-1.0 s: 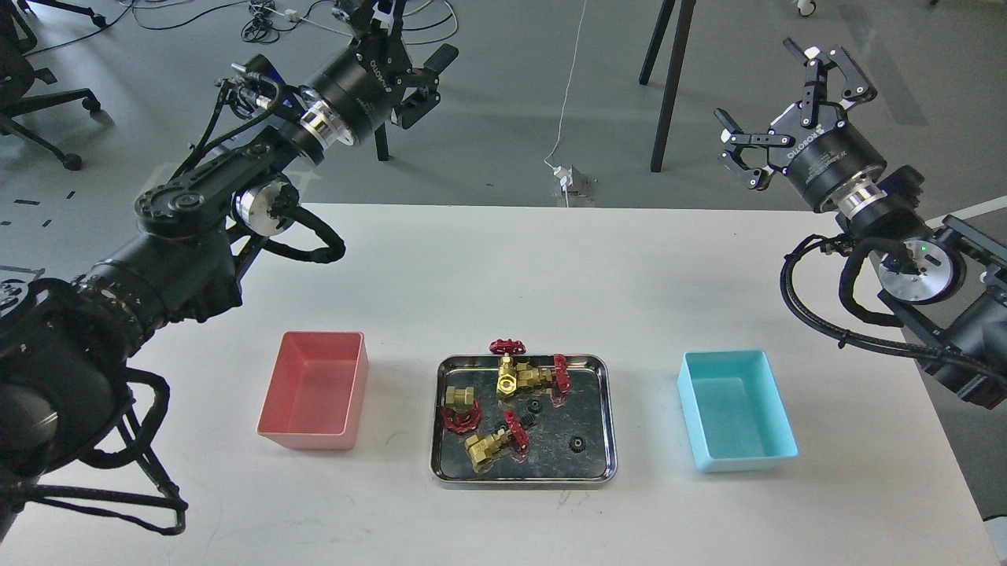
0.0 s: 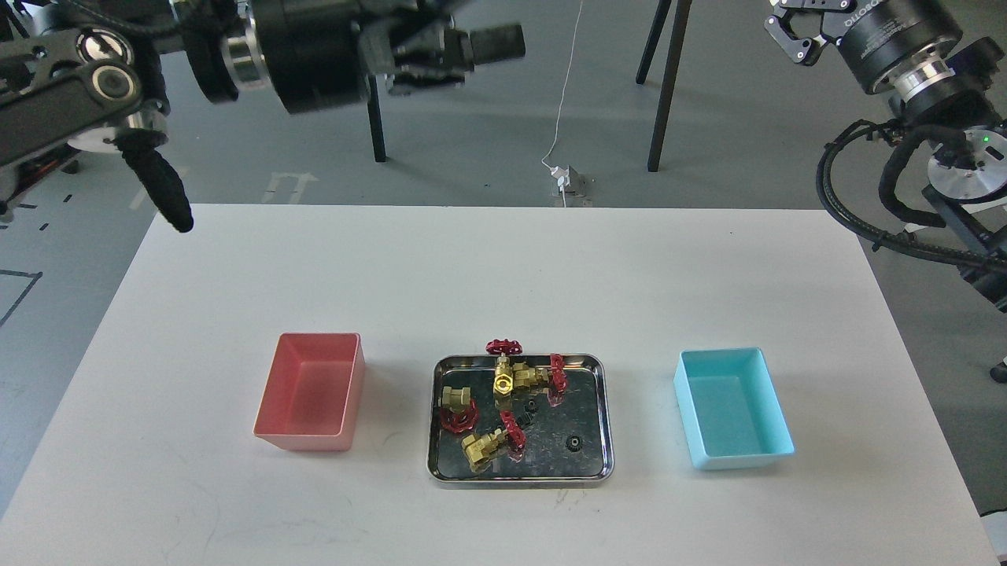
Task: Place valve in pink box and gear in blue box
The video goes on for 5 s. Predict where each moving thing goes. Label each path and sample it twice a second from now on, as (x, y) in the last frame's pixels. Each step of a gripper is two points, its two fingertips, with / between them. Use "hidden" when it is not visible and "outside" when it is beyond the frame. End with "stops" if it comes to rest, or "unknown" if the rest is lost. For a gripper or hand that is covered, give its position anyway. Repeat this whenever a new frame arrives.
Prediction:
brass valve with red handwheel: (456, 409) (456, 409) (456, 409) (456, 409) (453, 357) (358, 333) (310, 357) (299, 384) (295, 402) stops
robot's left gripper: outside/(512, 53) (435, 400)/(416, 344) (455, 421)/(438, 375) (458, 409)/(450, 387) (452, 368)/(450, 363) (345, 300)/(342, 295) (306, 357)/(302, 351) (302, 380)/(284, 356) (333, 271)/(291, 251) outside outside/(396, 55)
robot's right gripper: outside outside outside outside outside outside outside outside (630, 17)/(649, 74) (554, 411)/(583, 362) (575, 426)/(588, 393)

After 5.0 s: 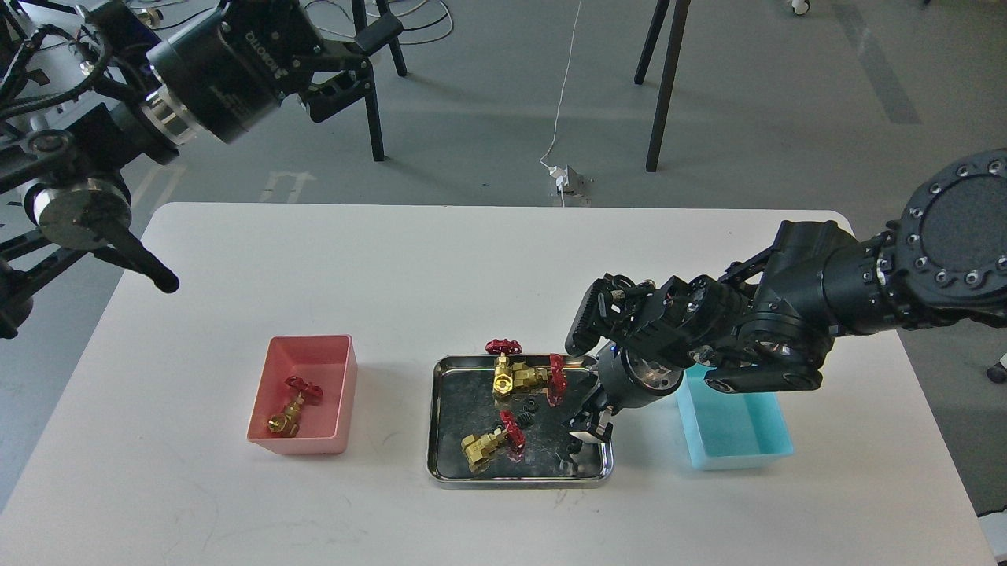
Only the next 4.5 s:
small black gear: (574, 443) (574, 443) (574, 443) (574, 443) (574, 443) (574, 443) (573, 442) (583, 391) (709, 372) (713, 383)
robot's left gripper: outside/(394, 46) (375, 11)/(412, 96) (394, 42)/(425, 122) (406, 59)/(435, 136) (407, 70)/(436, 146) (411, 79)/(439, 154) (411, 82)/(439, 156) (421, 85)/(449, 159) (445, 95)/(470, 168) (437, 99)/(460, 170)
robot's right gripper: (571, 425)/(585, 392) (562, 441)/(576, 407) (561, 456)/(576, 420) (563, 456)/(574, 428) (559, 452)/(569, 429) (560, 451)/(570, 430) (565, 444)/(566, 440) (580, 387)/(582, 383) (699, 368)/(708, 361) (687, 357)/(732, 328)

